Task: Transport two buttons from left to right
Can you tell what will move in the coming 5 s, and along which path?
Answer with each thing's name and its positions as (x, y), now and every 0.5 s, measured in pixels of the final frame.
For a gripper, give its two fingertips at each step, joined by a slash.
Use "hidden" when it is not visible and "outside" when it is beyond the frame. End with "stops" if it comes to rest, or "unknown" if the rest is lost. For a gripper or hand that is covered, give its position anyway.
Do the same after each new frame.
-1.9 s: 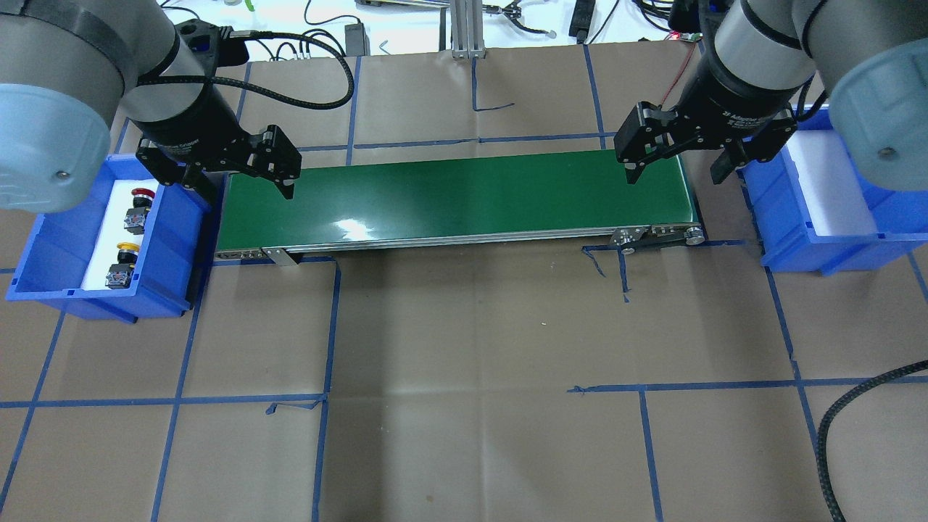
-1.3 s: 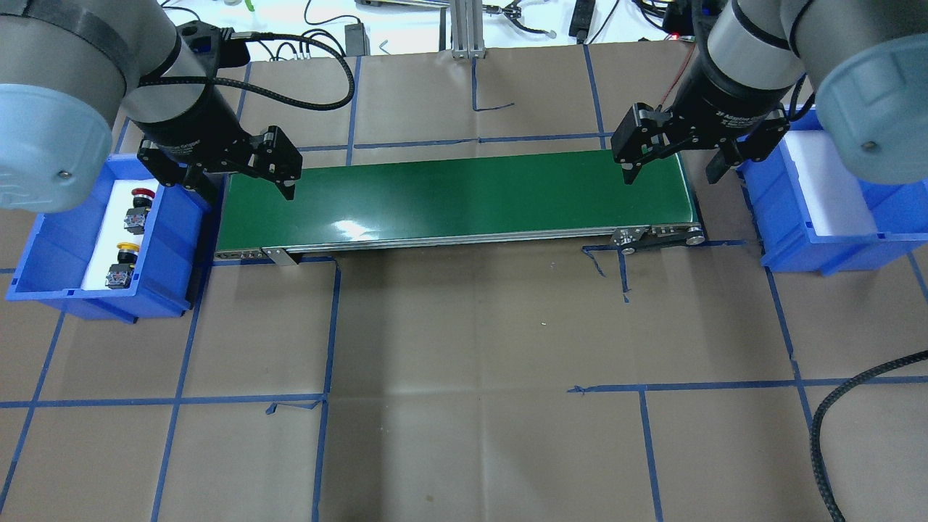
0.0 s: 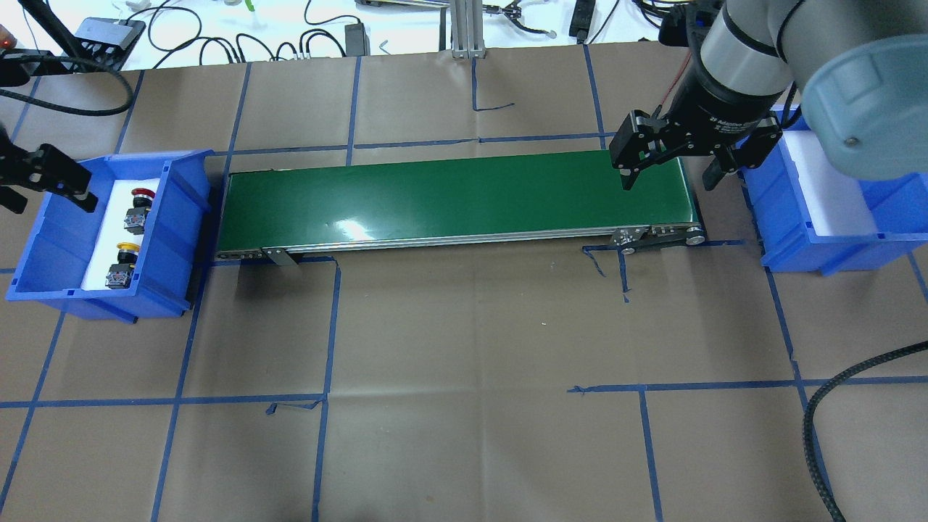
yellow-capped push button: (123, 265) (123, 265) (123, 265) (123, 265) (123, 265) (123, 265) (123, 265) (110, 257) (87, 239) (55, 198) (98, 178)
robot's left gripper: (27, 208)/(93, 207) outside/(59, 217) (38, 224)/(94, 223) (79, 251)/(130, 250) (97, 263)/(146, 261) (105, 274)/(153, 271) (110, 276)/(152, 273) (114, 276)/(135, 275) (78, 249)/(100, 247) (39, 211)/(63, 209) (76, 168)/(101, 167)

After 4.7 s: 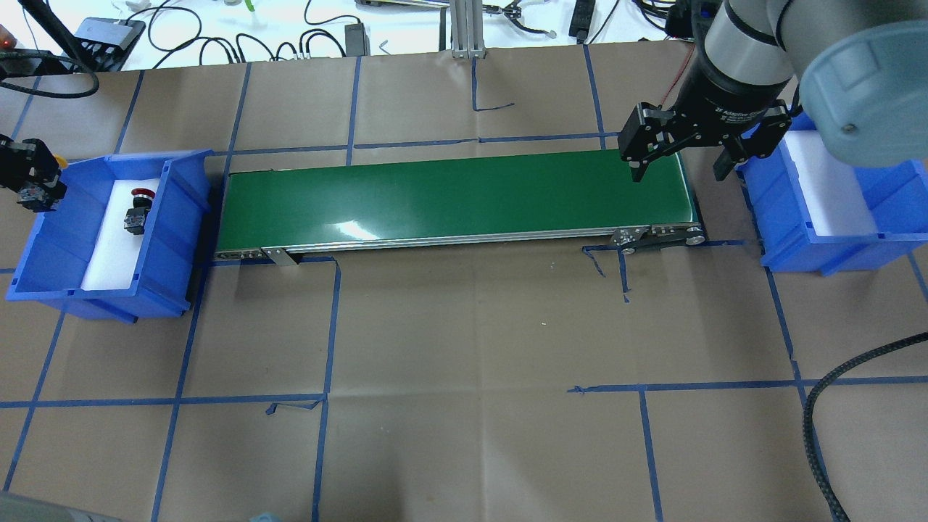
yellow-capped push button: (44, 183) (129, 176) (215, 169) (249, 182) (271, 194) (282, 199) (296, 198) (309, 196) (322, 195) (336, 194) (349, 193)
robot's left gripper: (39, 195)/(64, 193) (115, 160)/(140, 159) (210, 176)/(234, 175) (249, 195)/(271, 194) (267, 204)/(288, 203) (253, 196)/(294, 194) (218, 165)/(275, 162) (178, 143)/(240, 141) (97, 148)/(156, 148) (45, 158)/(102, 158) (70, 170)/(123, 170)

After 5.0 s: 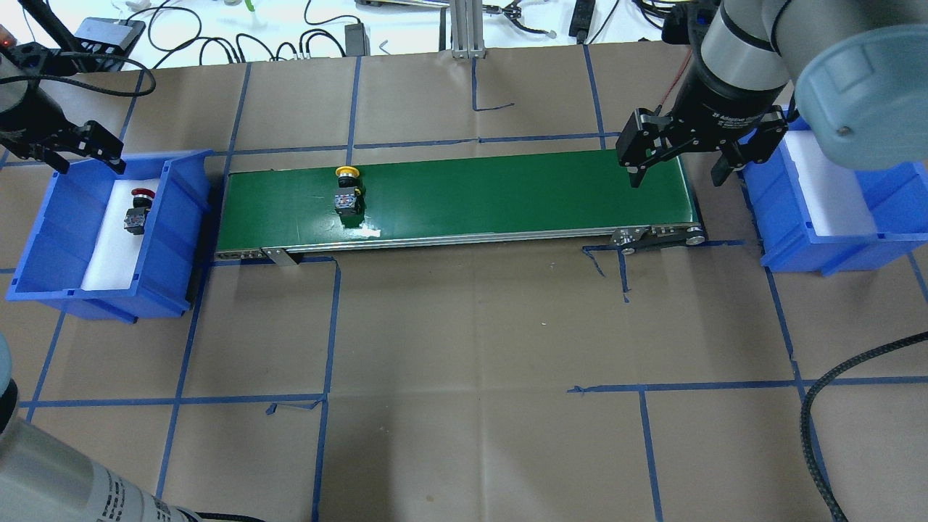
yellow-capped push button: (348, 193) (361, 192) (374, 190) (387, 189) (400, 188) (412, 188) (425, 187) (438, 185) (450, 185) (463, 184) (476, 183)
red-capped push button: (139, 212) (139, 212) (139, 212) (139, 212) (138, 209) (122, 199) (102, 185) (116, 174) (174, 180) (232, 185) (254, 191)
robot's left gripper: (68, 169)/(121, 169) (101, 187)/(149, 186) (119, 207)/(165, 206) (125, 213)/(167, 212) (133, 205)/(152, 205) (128, 197)/(144, 197) (95, 179)/(114, 179) (112, 159)/(132, 158) (210, 158)/(230, 155) (245, 180)/(264, 177) (249, 187)/(267, 185)

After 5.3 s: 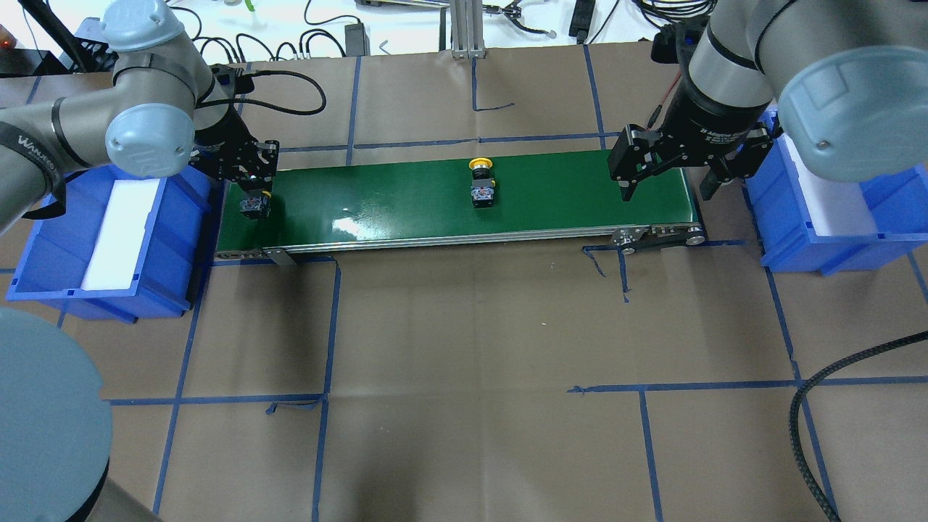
yellow-capped push button: (483, 183) (495, 181) (507, 181) (521, 180) (533, 180) (545, 179) (559, 178) (572, 177) (655, 143) (738, 108) (791, 116)
red-capped push button: (255, 194) (251, 198) (262, 200) (275, 199) (287, 199) (299, 199) (312, 199) (326, 199) (339, 198) (352, 197) (365, 196)
robot's left gripper: (250, 189)/(268, 187) (244, 193)/(262, 191) (225, 181)/(270, 177) (206, 167)/(264, 160) (230, 176)/(299, 169) (221, 183)/(291, 182) (205, 179)/(274, 180) stops
robot's right gripper: (628, 193)/(701, 193) (601, 188)/(671, 192) (571, 174)/(636, 175) (559, 172)/(620, 174) (544, 157)/(600, 160) (543, 168)/(597, 171) (541, 177)/(592, 180) (551, 180)/(594, 181) (583, 168)/(607, 166) (687, 112)/(714, 110) (814, 115)/(843, 114)

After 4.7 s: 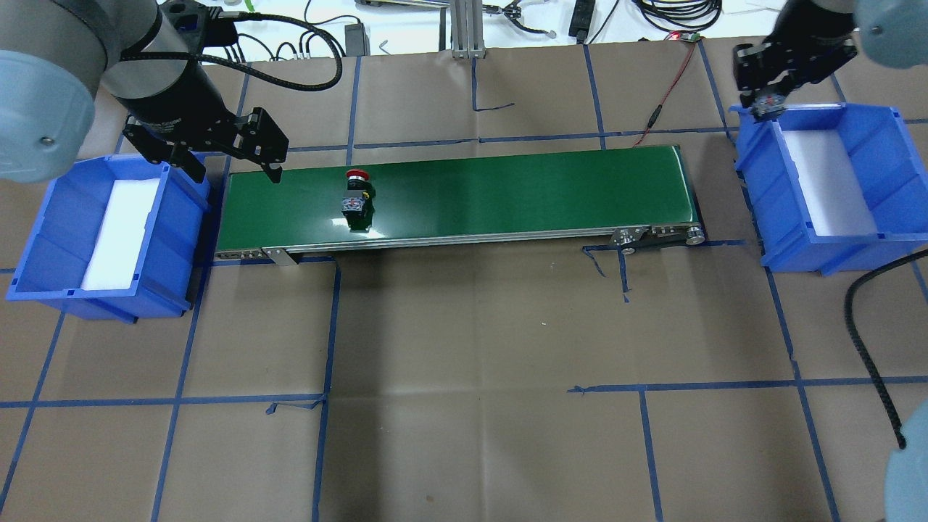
yellow-capped push button: (768, 96) (803, 127) (838, 158) (842, 182) (831, 202) (826, 210) stops
red-capped push button: (357, 197) (369, 196) (381, 195) (395, 193) (408, 192) (421, 191) (435, 190) (448, 189) (461, 187) (475, 187) (488, 186)
robot's right gripper: (748, 101)/(777, 99) (826, 132)/(855, 131) (843, 163)/(870, 162) (825, 199)/(850, 199) (819, 214)/(843, 214) (812, 208)/(854, 209) (825, 174)/(882, 174) (854, 105)/(925, 98) (780, 118)/(851, 111) (669, 134)/(738, 126) (649, 139)/(716, 130)

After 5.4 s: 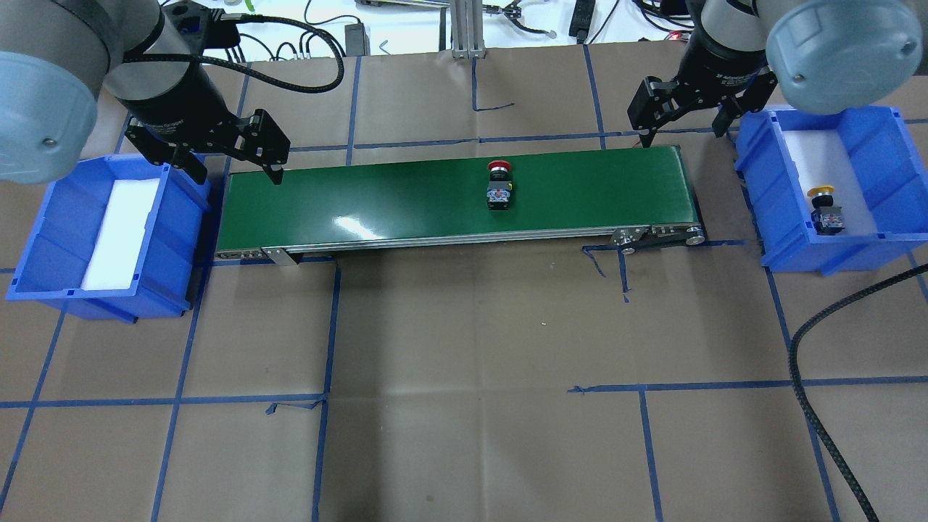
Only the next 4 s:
red-capped push button: (499, 186) (511, 184) (525, 183) (538, 182) (551, 181) (564, 181) (578, 180) (595, 176) (633, 155)
robot's right gripper: (648, 140)/(715, 131) (648, 142)/(714, 133) (639, 146)/(703, 138) (623, 144)/(683, 138) (591, 148)/(647, 151) (566, 155)/(620, 156) (561, 171)/(613, 172) (572, 179)/(613, 179) (616, 158)/(641, 156)

